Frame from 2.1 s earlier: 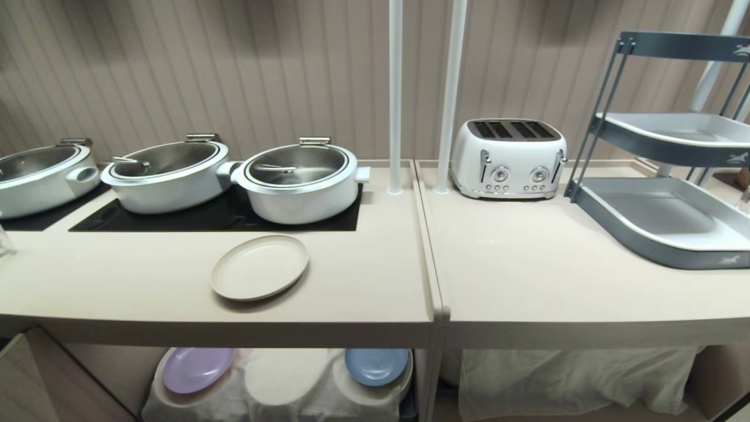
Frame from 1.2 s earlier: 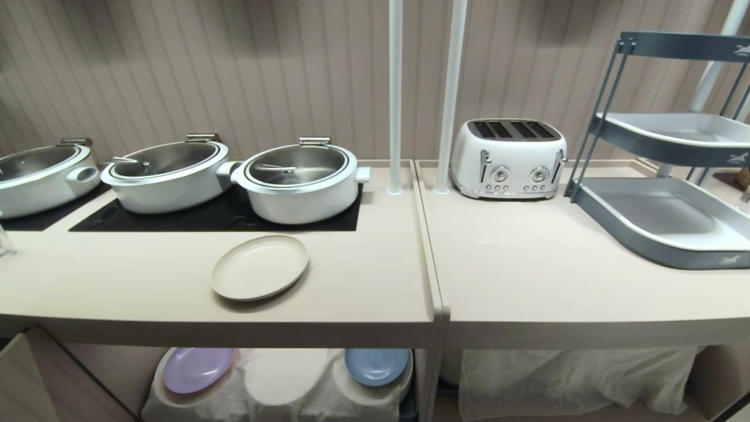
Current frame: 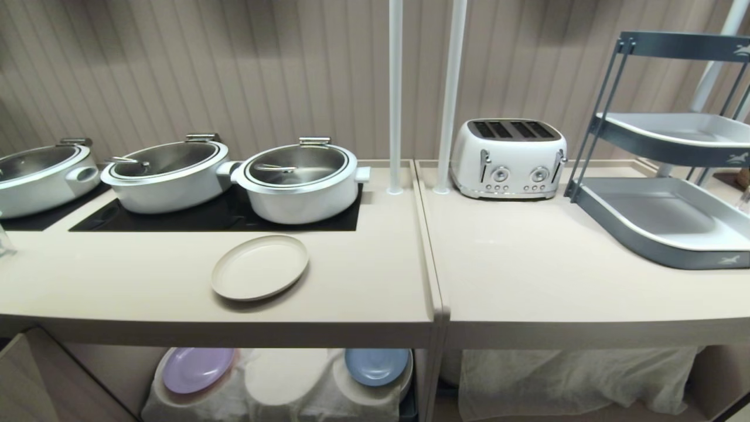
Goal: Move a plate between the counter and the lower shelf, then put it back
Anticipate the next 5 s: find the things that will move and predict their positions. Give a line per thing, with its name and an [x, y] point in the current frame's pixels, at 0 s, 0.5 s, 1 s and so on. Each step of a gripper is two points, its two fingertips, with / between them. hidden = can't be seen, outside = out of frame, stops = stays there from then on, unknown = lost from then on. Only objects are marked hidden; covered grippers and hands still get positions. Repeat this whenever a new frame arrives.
robot's left gripper: outside outside outside outside outside outside outside outside [75, 302]/[78, 301] [134, 295]/[136, 295] [173, 279]/[175, 278]

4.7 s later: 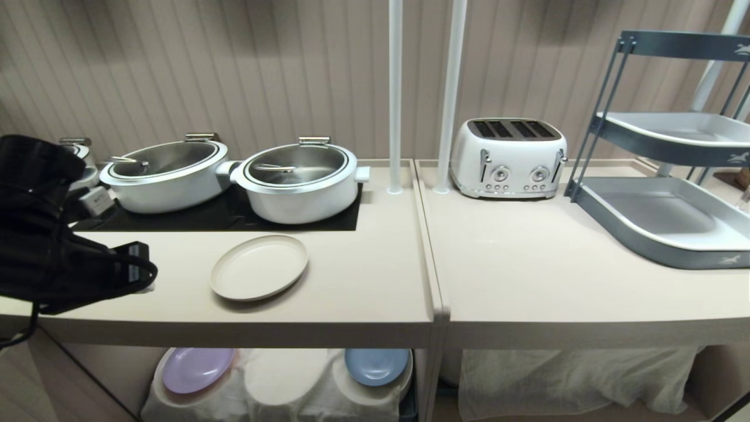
robot's left gripper: [148, 289]/[151, 288] [181, 280]/[183, 280] [191, 284]/[193, 283] [196, 277]/[197, 277] [200, 274]/[202, 274] [189, 273]/[221, 265] [189, 269]/[234, 259] [189, 280]/[238, 268] [193, 278]/[242, 266] stops

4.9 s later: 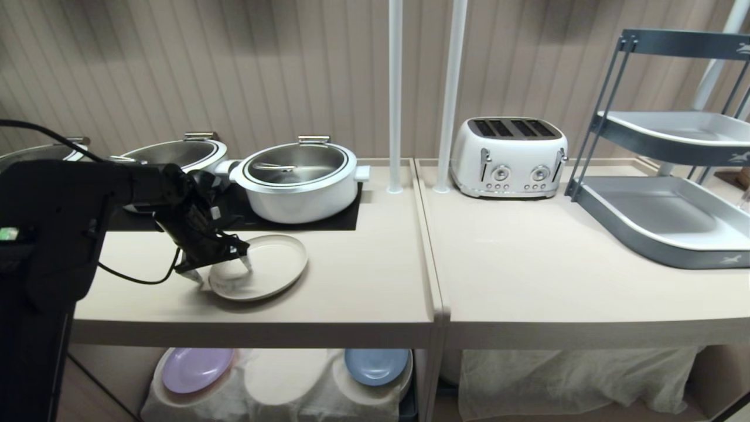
beige plate: [260, 267] [261, 267] [263, 266] [266, 265] [270, 263] [275, 267] [281, 274] [282, 282] [285, 286] [291, 282] [291, 291]
robot's left gripper: [198, 281]/[248, 268] [200, 282]/[249, 269] [207, 280]/[243, 271] [224, 276]/[230, 275] [224, 278]/[230, 276] [227, 280]/[233, 279] [231, 281]/[234, 280] [226, 291]/[229, 291] [230, 292]/[232, 291] [235, 290]/[238, 289] [232, 301]/[234, 299]

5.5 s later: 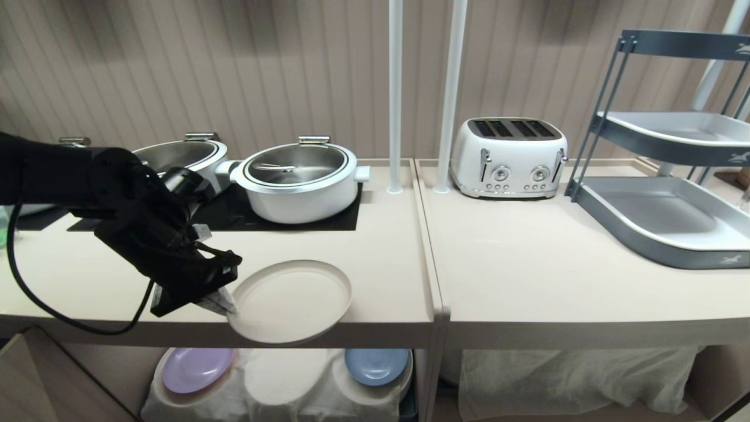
beige plate: [289, 301] [289, 330] [282, 359] [277, 392] [262, 418] [257, 421] stops
robot's left gripper: [228, 313]/[231, 312] [222, 340]/[225, 338] [207, 364]/[210, 363] [192, 408]/[196, 407] outside outside stops

